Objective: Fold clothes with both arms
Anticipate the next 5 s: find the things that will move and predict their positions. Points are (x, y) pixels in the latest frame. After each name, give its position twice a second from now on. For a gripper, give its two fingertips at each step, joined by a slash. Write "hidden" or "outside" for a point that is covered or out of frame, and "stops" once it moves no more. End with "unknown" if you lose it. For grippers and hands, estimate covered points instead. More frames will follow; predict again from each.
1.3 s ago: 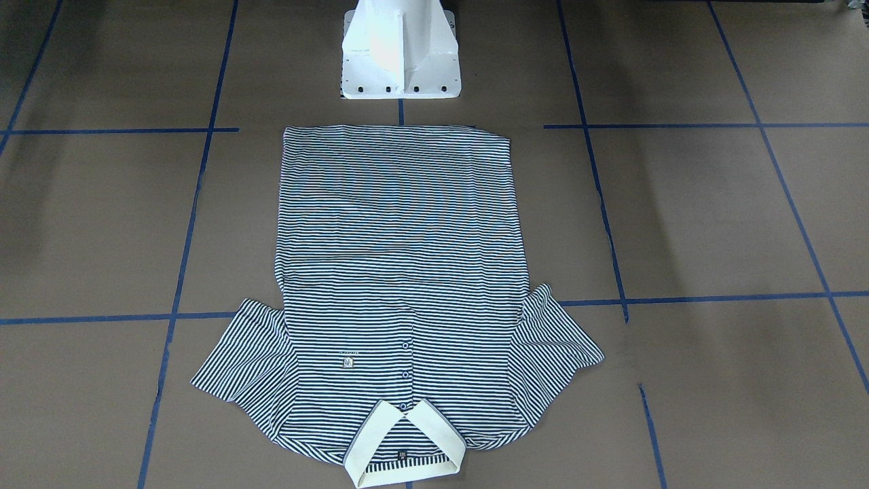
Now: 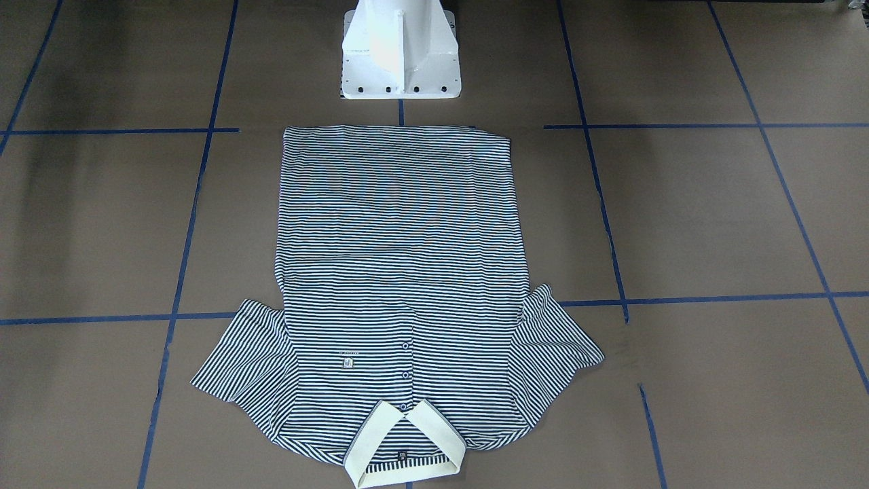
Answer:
robot's left gripper: outside outside/(823, 291) (821, 329)/(761, 314) (794, 332)/(737, 320) stops
robot's right gripper: outside (61, 346)/outside (213, 383)/(156, 393) (227, 394)/(171, 401) (223, 385)/(168, 393) (218, 377)/(163, 384) (223, 374)/(169, 381) (217, 376)/(182, 381) (204, 383)/(193, 385) (207, 384)/(207, 384) (286, 347)/(285, 347)

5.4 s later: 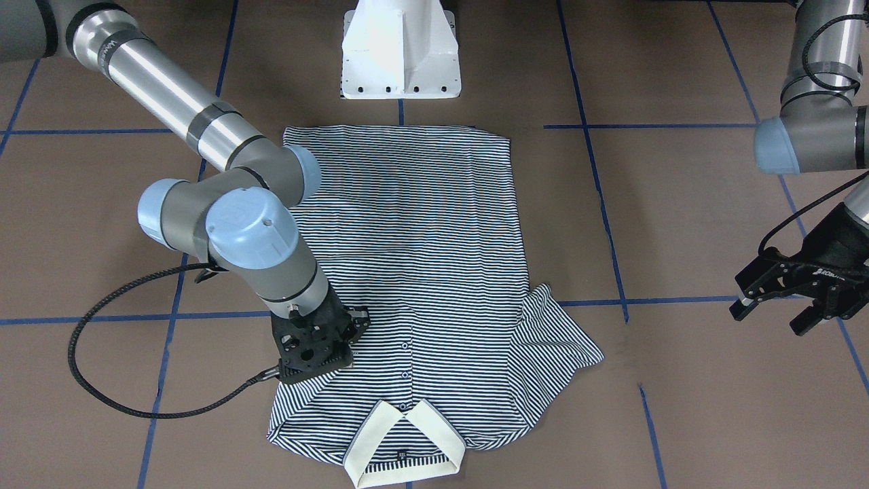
robot's left gripper: (792, 331)/(735, 317) (792, 331)/(735, 317) (765, 333)/(709, 321) (673, 329)/(623, 330) (623, 334)/(575, 342) (622, 347)/(575, 357) (615, 356)/(571, 364) (600, 362)/(580, 366) (579, 357)/(578, 357) (524, 352)/(523, 352) (472, 374)/(470, 374)
robot's right gripper: (344, 354)/(343, 355) (361, 377)/(360, 377) (384, 360)/(350, 368) (345, 306)/(288, 312) (317, 290)/(260, 295) stops

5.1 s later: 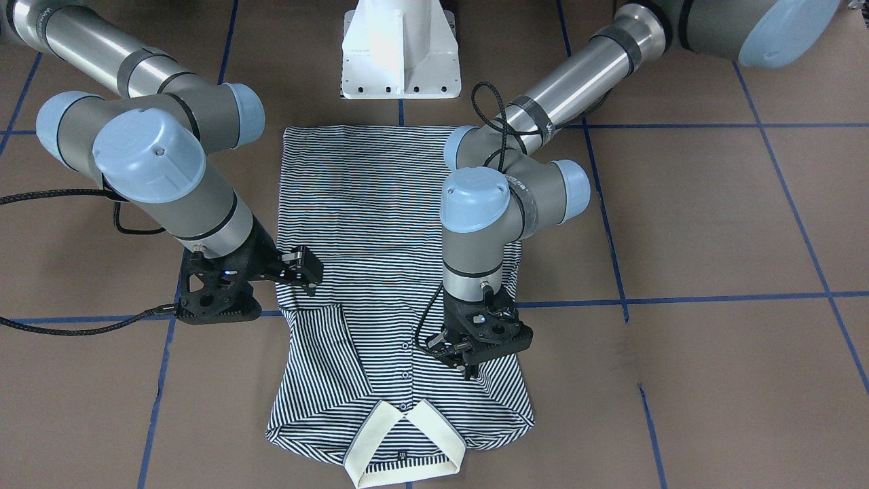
robot's left gripper: (472, 375)/(467, 377) (479, 370)/(435, 379) (521, 311)/(470, 313) (561, 237)/(511, 235) (558, 214)/(507, 210) (556, 213)/(505, 209) (554, 211)/(503, 208) (554, 211)/(503, 207) (554, 212)/(503, 208) (544, 205)/(496, 204) (509, 161)/(469, 171)
robot's right gripper: (312, 291)/(255, 296) (309, 291)/(251, 296) (270, 253)/(217, 255) (278, 192)/(236, 192) (296, 153)/(257, 151) (306, 141)/(267, 139) (310, 139)/(274, 136) (302, 140)/(286, 139) (298, 136)/(295, 136) (301, 131)/(299, 131) (306, 121)/(305, 121)

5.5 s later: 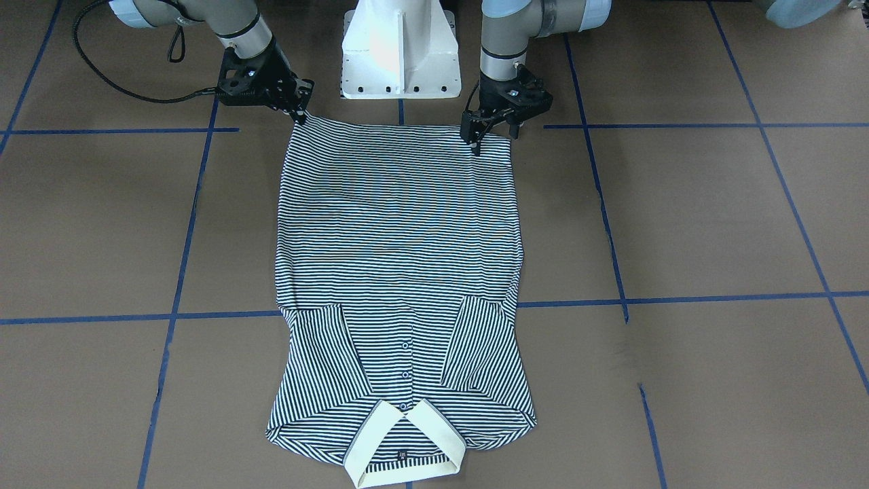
striped polo shirt: (401, 302) (401, 302) (401, 302) (401, 302) (402, 288) (403, 266) (405, 247) (405, 258) (407, 271) (408, 286) (409, 302)
robot's left gripper: (511, 141)/(476, 156) (519, 138)/(485, 154) (516, 133)/(484, 149) (508, 140)/(493, 147) (499, 141)/(498, 141) (499, 121)/(498, 121) (496, 84)/(495, 84) (499, 84)/(498, 84) (522, 145)/(521, 145) (533, 216)/(533, 216) (552, 283)/(551, 283)
robot's right gripper: (304, 123)/(302, 123) (302, 125)/(301, 125) (303, 125)/(302, 125) (303, 125)/(301, 125) (301, 126)/(300, 126) (299, 117)/(297, 117) (295, 76)/(294, 76) (293, 85)/(292, 85) (283, 172)/(281, 172) (280, 264)/(279, 264) (285, 332)/(284, 332)

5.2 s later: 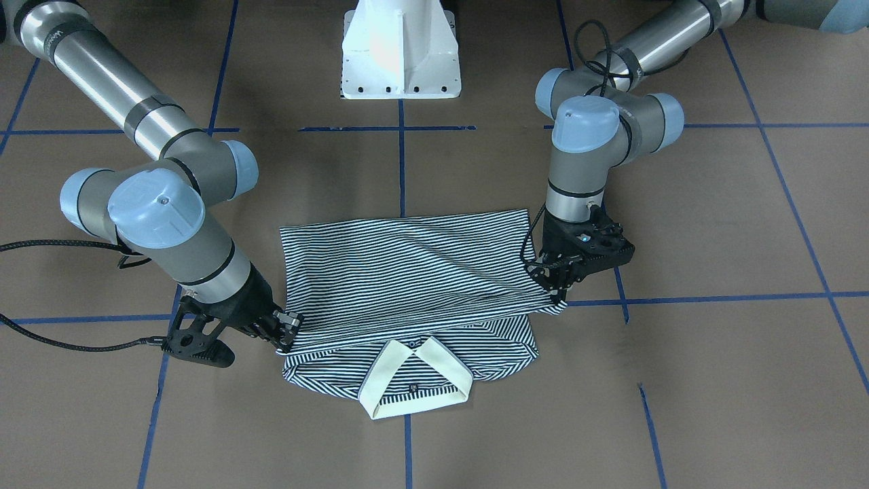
robot's left gripper: (556, 302)/(556, 302) (543, 318)/(543, 318) (542, 320)/(541, 321) (540, 321)/(540, 321) (540, 321)/(534, 322) (564, 313)/(520, 326) (558, 309)/(511, 322) (540, 290)/(491, 299) (538, 283)/(489, 291) stops
robot's right gripper: (290, 347)/(288, 347) (292, 363)/(290, 362) (289, 367)/(287, 366) (297, 364)/(295, 363) (299, 361)/(297, 361) (308, 364)/(275, 359) (314, 331)/(267, 328) (315, 256)/(271, 253) (320, 237)/(276, 233) (312, 242)/(270, 237) (295, 243)/(285, 241)

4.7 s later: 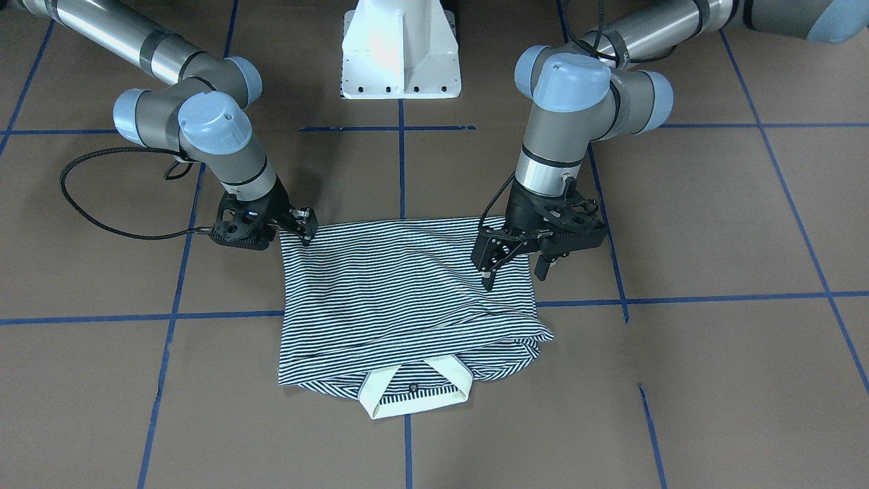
striped polo shirt: (409, 310) (401, 302) (394, 294) (369, 260) (325, 198) (315, 183) stops
robot's left gripper: (537, 280)/(488, 288) (537, 279)/(488, 288) (535, 279)/(486, 287) (532, 278)/(483, 286) (523, 273)/(475, 281) (501, 249)/(453, 256) (468, 184)/(428, 198) (459, 158)/(423, 175) (462, 151)/(427, 168) (455, 151)/(428, 165) (450, 159)/(433, 167)
robot's right gripper: (309, 243)/(273, 238) (290, 242)/(288, 242) (285, 233)/(284, 233) (266, 158)/(265, 158) (258, 85)/(256, 85) (270, 83)/(242, 81) (283, 102)/(243, 103) (304, 116)/(265, 117) (305, 118)/(266, 120) (296, 120)/(258, 120) (293, 120)/(255, 120)

